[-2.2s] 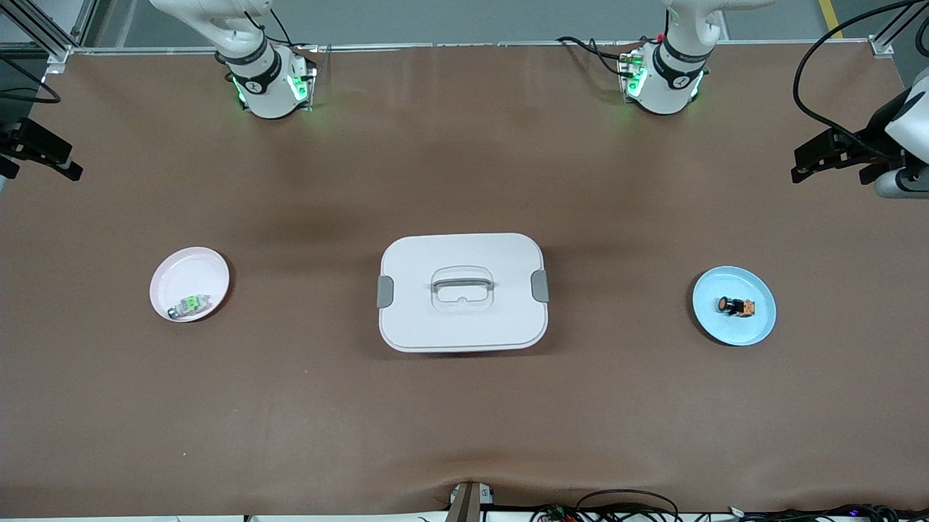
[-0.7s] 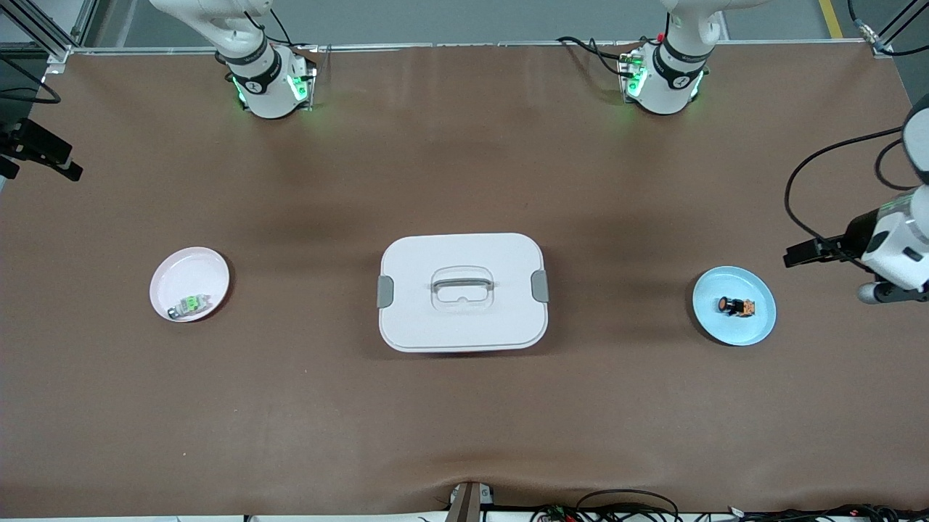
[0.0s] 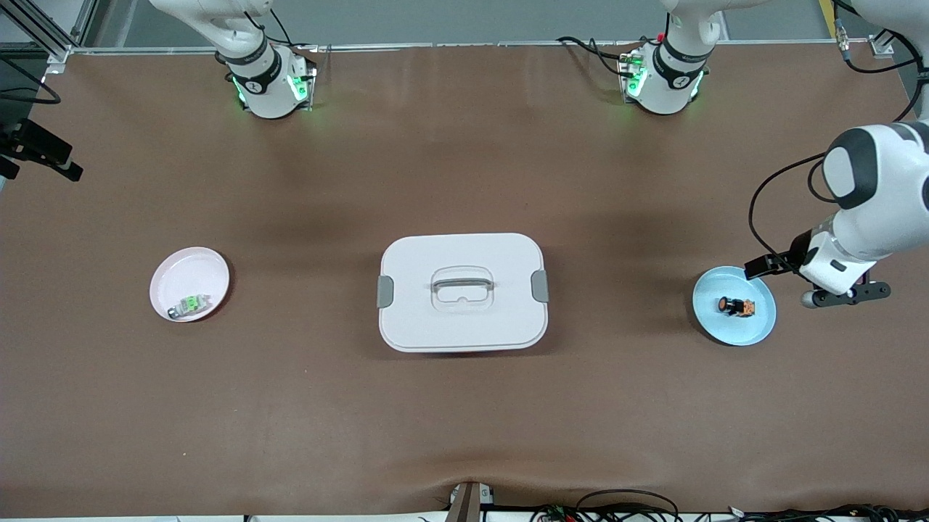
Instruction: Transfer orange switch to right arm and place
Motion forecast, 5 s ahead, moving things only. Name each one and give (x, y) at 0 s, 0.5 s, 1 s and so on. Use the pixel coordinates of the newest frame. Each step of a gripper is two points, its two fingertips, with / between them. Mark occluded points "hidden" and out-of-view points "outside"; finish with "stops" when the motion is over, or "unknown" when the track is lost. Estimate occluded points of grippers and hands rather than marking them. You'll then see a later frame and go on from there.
orange and black switch: (736, 306) (736, 306) (736, 306) (736, 306) (735, 305) (734, 305) (730, 304) (723, 302) (713, 299) (693, 296) (663, 294)
robot's left gripper: (750, 276)/(792, 270) (743, 287)/(784, 289) (728, 293)/(768, 298) (724, 296)/(763, 304) (721, 300)/(760, 308) (722, 304)/(752, 310) (726, 310)/(757, 316) (720, 310)/(752, 313) (701, 304)/(733, 302) (685, 301)/(717, 296) (653, 300)/(684, 291)
robot's right gripper: (19, 174)/(78, 176) (19, 174)/(78, 176) (19, 174)/(78, 176) (19, 174)/(78, 176) (19, 174)/(78, 176) (19, 174)/(78, 176) (20, 174)/(79, 176) (22, 176)/(80, 177) (36, 181)/(95, 181) (115, 177)/(172, 172) (209, 171)/(258, 171)

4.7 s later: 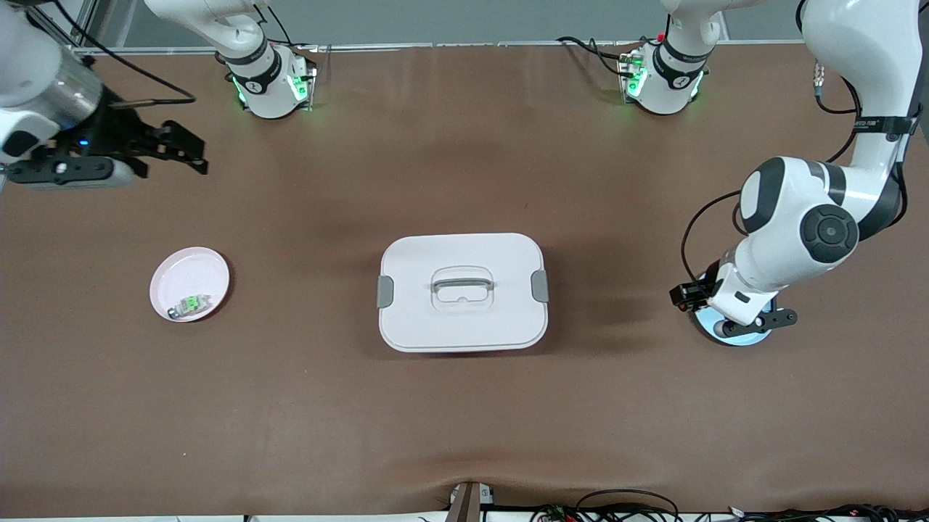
orange and black switch: (687, 296) (651, 293) (619, 293) (587, 293) (543, 276) (495, 253) (468, 237) (445, 225) (426, 218) (418, 217) (417, 218)
robot's left gripper: (677, 302)/(709, 295) (643, 300)/(673, 290) (615, 300)/(645, 287) (578, 301)/(606, 286) (526, 282)/(553, 263) (483, 260)/(506, 237) (453, 240)/(473, 214) (429, 225)/(448, 198) (413, 218)/(432, 189) (404, 216)/(421, 187) (403, 218)/(421, 189)
robot's right gripper: (149, 172)/(204, 169) (232, 175)/(279, 175) (277, 176)/(322, 171) (324, 173)/(364, 167) (368, 175)/(402, 170) (391, 181)/(418, 177) (407, 197)/(433, 196) (411, 205)/(437, 204) (412, 209)/(438, 209) (410, 210)/(436, 210) (419, 214)/(433, 214)

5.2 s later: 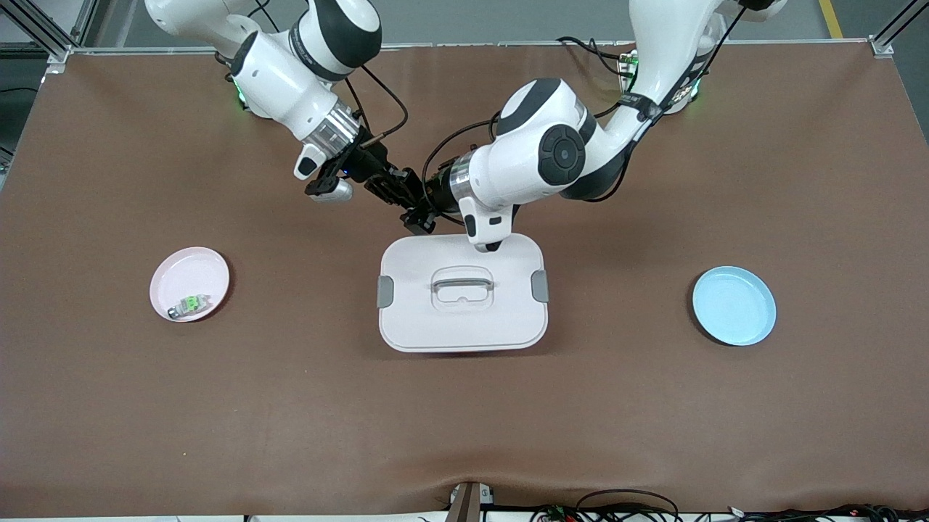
orange and black switch: (417, 218) (417, 218) (416, 218) (413, 219) (419, 221) (363, 215) (286, 207) (218, 205) (169, 212) (131, 225) (119, 241)
robot's left gripper: (404, 218)/(421, 189) (403, 219)/(421, 190) (402, 218)/(420, 189) (398, 219)/(419, 185) (401, 225)/(424, 186) (475, 283)/(495, 241) (573, 315)/(601, 280) (656, 338)/(693, 312) (714, 325)/(751, 296) (765, 284)/(819, 269) (799, 231)/(858, 215)
robot's right gripper: (421, 215)/(432, 214) (421, 215)/(432, 215) (420, 214)/(431, 214) (422, 210)/(432, 210) (424, 210)/(433, 210) (406, 186)/(415, 185) (315, 181)/(328, 176) (209, 208)/(224, 198) (167, 217)/(182, 205) (114, 231)/(126, 217) (112, 260)/(119, 246)

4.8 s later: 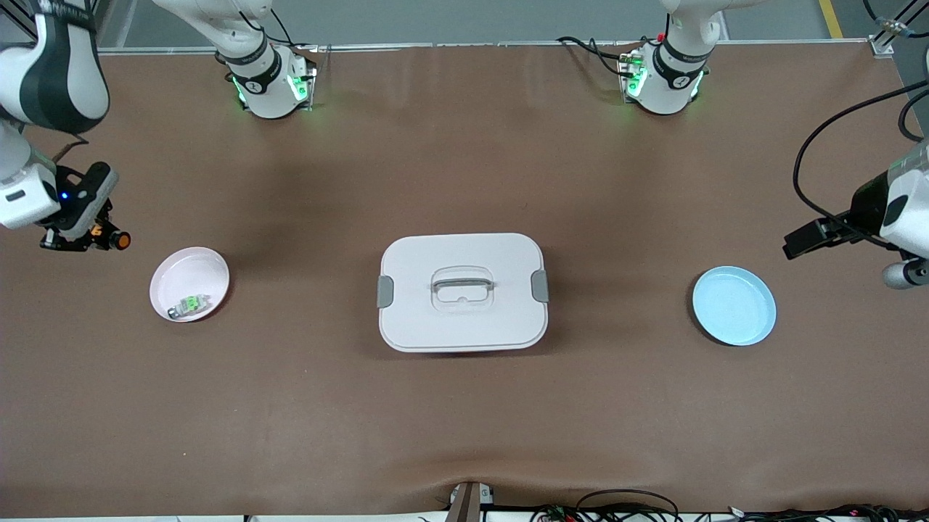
orange and black switch: (112, 238) (130, 246) (148, 254) (164, 261) (174, 265) stops
robot's left gripper: (789, 253)/(846, 238) (826, 186)/(888, 172) (798, 167)/(859, 158) (772, 141)/(833, 134) (774, 146)/(835, 139) (779, 149)/(840, 141) (781, 149)/(841, 141) (783, 150)/(843, 141) stops
robot's right gripper: (104, 247)/(112, 233) (128, 268)/(135, 254) (148, 267)/(152, 253) (160, 267)/(164, 254) (171, 274)/(175, 262) (176, 275)/(180, 263) (180, 277)/(184, 265) (181, 279)/(185, 263) (173, 288)/(184, 255) (148, 297)/(164, 263) (138, 286)/(169, 255)

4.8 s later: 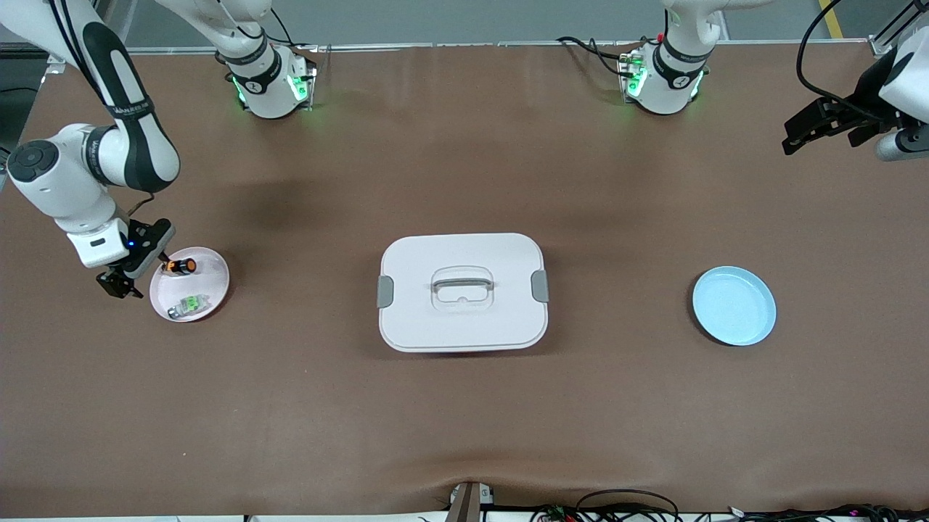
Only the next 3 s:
robot's right gripper: (137, 295)/(162, 262) (131, 278)/(169, 252) (125, 255)/(171, 243) (108, 239)/(155, 240) (57, 218)/(109, 226) (34, 213)/(90, 220) (37, 214)/(94, 218)

